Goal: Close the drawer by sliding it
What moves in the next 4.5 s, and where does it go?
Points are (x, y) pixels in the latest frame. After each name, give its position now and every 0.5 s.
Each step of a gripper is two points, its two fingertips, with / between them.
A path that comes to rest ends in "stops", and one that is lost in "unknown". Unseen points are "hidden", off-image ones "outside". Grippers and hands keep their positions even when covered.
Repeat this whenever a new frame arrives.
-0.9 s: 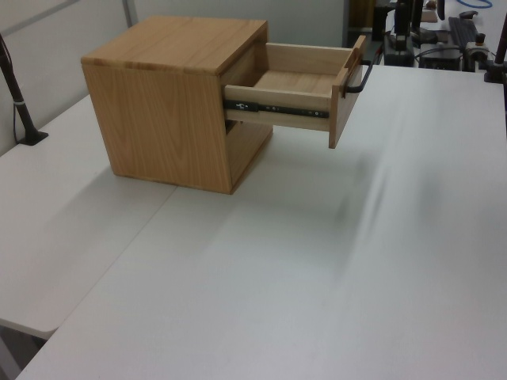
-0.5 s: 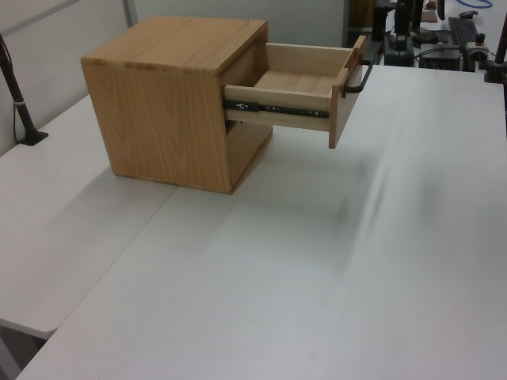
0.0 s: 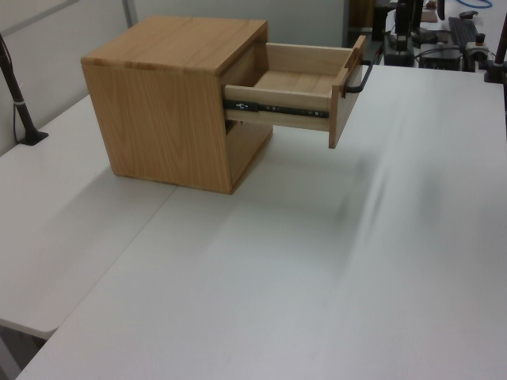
wooden drawer with black handle: (299, 89) (299, 89) (299, 89) (284, 88) (259, 85) (225, 82) (203, 80) (198, 80) stops
gripper: (406, 38)/(402, 51) (402, 52)/(401, 56) (387, 82)/(387, 85) (357, 88)/(357, 88) (329, 82)/(329, 82) (290, 85)/(290, 85) (263, 80)/(263, 80) (259, 79)/(259, 79) (315, 80)/(311, 83) (390, 57)/(376, 70)

